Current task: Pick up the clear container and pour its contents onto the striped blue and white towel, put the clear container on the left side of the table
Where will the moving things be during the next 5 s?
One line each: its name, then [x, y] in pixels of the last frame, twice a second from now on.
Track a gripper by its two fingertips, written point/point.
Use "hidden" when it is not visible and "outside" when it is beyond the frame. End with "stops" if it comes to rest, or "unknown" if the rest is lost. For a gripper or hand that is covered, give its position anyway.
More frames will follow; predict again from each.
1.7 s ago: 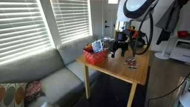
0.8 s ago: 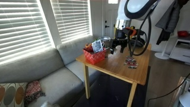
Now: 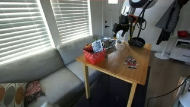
clear plastic container: [121, 35] [121, 35] [121, 35] [121, 35] [121, 35] [121, 34] [118, 32] [113, 29] [107, 28] [105, 29] [103, 30]
gripper: [122, 37]/[115, 37] [125, 29]/[120, 30] [125, 26]/[120, 29] [122, 30]/[118, 32] [120, 32]/[118, 34] [118, 32]/[118, 32] [117, 29]/[117, 29] [113, 22]/[113, 22] [109, 21]/[108, 21] [107, 24]/[107, 23] [107, 26]/[107, 25]

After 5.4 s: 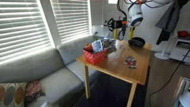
clear plastic container: [100, 31] [99, 30] [98, 30] [98, 29] [98, 29] [100, 26] [104, 23] [109, 20] [115, 21] [120, 26] [125, 32]
gripper: [104, 27]/[104, 27] [102, 27]/[102, 27] [102, 26]/[102, 26] [102, 26]/[102, 26] [102, 26]/[102, 26] [104, 22]/[104, 22] [107, 18]/[107, 18] [112, 15]/[112, 15] [116, 10]/[116, 10] [119, 18]/[119, 17] [125, 28]/[125, 28]

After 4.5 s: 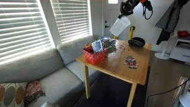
clear plastic container: [120, 26] [126, 33] [131, 39] [133, 43] [133, 45] [131, 48] [127, 50] [121, 52] [119, 53] stops
gripper: [119, 18]/[119, 18] [126, 29]/[125, 29] [128, 36]/[128, 36] [128, 36]/[128, 36] [126, 38]/[125, 38] [126, 41]/[125, 41] [119, 42]/[119, 42] [113, 47]/[112, 47] [113, 44]/[107, 46] [133, 20]/[124, 27] [137, 16]/[134, 21]

